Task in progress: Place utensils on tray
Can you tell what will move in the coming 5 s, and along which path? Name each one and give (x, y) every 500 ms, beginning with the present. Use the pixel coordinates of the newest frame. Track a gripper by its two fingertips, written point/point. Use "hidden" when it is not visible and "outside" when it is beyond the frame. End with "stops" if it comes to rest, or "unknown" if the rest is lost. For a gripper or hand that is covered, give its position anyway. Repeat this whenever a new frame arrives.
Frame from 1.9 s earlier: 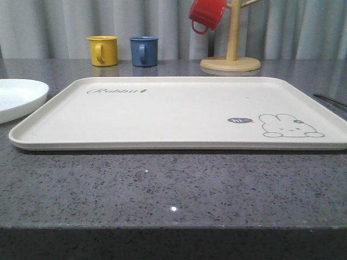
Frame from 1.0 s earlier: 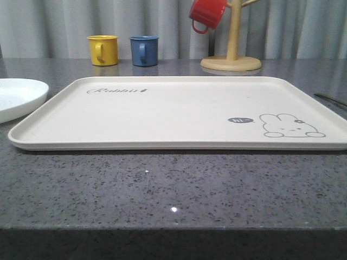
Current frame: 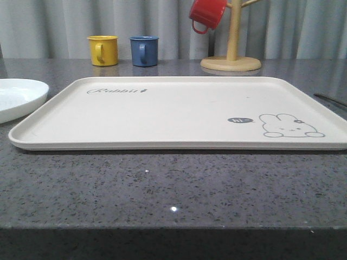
white plate: (20, 99) (20, 99) (21, 94) (26, 75) (63, 64) (119, 96) (126, 110) stops
robot's left gripper: outside outside outside outside outside (81, 85)/(82, 85) (62, 53)/(74, 52) outside outside outside outside

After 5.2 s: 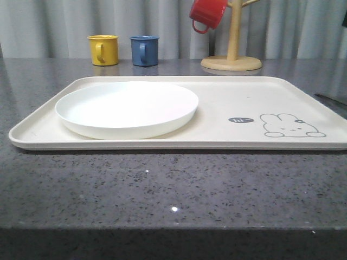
metal fork: (332, 100) (332, 100) (318, 88) (300, 73) (271, 84) (236, 112) (224, 116) stops
robot's right gripper: outside outside outside (333, 62)/(338, 62) (238, 88)/(244, 88) (229, 106)/(235, 106) (223, 80)/(246, 82) outside outside outside outside

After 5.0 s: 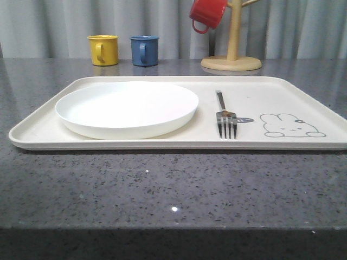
pair of metal chopsticks: hidden hidden (337, 73) (292, 92) (266, 110) (262, 116) stops
robot's right gripper: outside outside outside (282, 84)/(294, 87) (265, 99)/(277, 103) (261, 96)/(275, 100) outside outside outside outside outside

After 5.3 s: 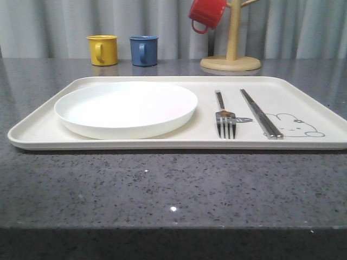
metal spoon: hidden hidden (304, 99) (301, 108) (298, 117) stops
robot's right gripper: outside outside (295, 86)/(300, 87) (292, 107)/(298, 108) (289, 82)/(312, 84) outside outside outside outside outside outside

